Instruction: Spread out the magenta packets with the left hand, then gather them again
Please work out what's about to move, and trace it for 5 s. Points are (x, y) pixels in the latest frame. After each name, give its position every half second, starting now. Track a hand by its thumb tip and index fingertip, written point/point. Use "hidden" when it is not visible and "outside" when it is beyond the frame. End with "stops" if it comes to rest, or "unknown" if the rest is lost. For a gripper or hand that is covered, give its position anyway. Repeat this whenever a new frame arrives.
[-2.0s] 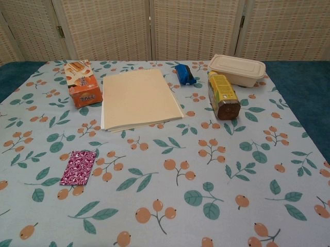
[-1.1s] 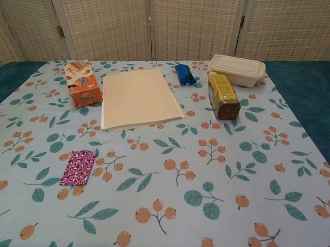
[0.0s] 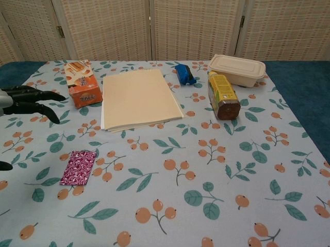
magenta patterned packet: (78, 168) (78, 168) (78, 168) (78, 168) (75, 167) (62, 166) (50, 165) (50, 165) (50, 165) (48, 165) (36, 165)
magenta patterned packet: (78, 168) (78, 168) (78, 168) (78, 168) (77, 168) (72, 167) (67, 167) (67, 167) (67, 167) (59, 165) (43, 165)
left robot hand: (12, 167)/(58, 123) (40, 187)/(74, 152) (56, 196)/(80, 162) (70, 197)/(85, 166) (70, 197)/(84, 167) (53, 193)/(66, 164) (43, 188)/(56, 160) (64, 189)/(78, 159) (71, 196)/(82, 166) (64, 195)/(75, 166) (46, 193)/(58, 165)

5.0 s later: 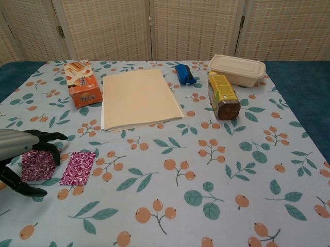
magenta patterned packet: (36, 165) (34, 164) (20, 166) (11, 170) (11, 170) (10, 170) (13, 169) (14, 169) (8, 170) (6, 171) (5, 171)
left robot hand: (46, 193)/(58, 165) (44, 186)/(55, 158) (28, 188)/(38, 162) (9, 185)/(18, 158) (24, 188)/(33, 162) (10, 195)/(21, 167) (22, 190)/(32, 162) (27, 193)/(36, 165) (15, 197)/(25, 170) (4, 196)/(13, 169) (10, 197)/(20, 169)

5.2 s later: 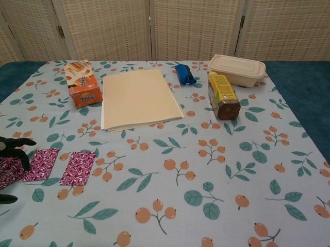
magenta patterned packet: (78, 168) (78, 168) (78, 168) (78, 168) (78, 168) (78, 168) (78, 168) (78, 166) (51, 153) (16, 154) (2, 160)
left robot hand: (17, 199)/(27, 171) (1, 200)/(13, 169) (28, 184)/(56, 145) (49, 184)/(75, 146) (66, 189)/(91, 150) (70, 190)/(91, 151) (71, 188)/(88, 152) (69, 184)/(86, 150) (40, 167)/(56, 137) (11, 169)/(20, 140) (0, 175)/(6, 145)

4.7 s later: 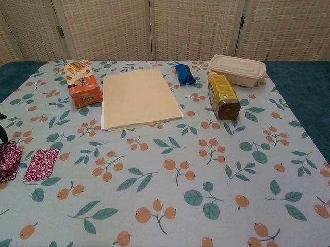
magenta patterned packet: (42, 165) (42, 165) (42, 165) (42, 165) (42, 165) (42, 165) (42, 165) (42, 165) (42, 165) (41, 164) (21, 161)
magenta patterned packet: (2, 156) (3, 162) (3, 164) stops
left robot hand: (0, 172)/(6, 143) (0, 178)/(7, 147) (0, 181)/(7, 150) (0, 181)/(12, 147) (0, 180)/(19, 138) (20, 182)/(43, 141) (27, 185)/(51, 145) (29, 186)/(50, 147) (31, 185)/(50, 149) (29, 182)/(46, 149) (12, 178)/(26, 146)

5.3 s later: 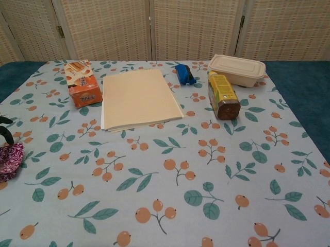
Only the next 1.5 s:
left robot hand: (0, 175)/(12, 145) (0, 178)/(10, 147) (0, 184)/(11, 147) (0, 180)/(15, 138)

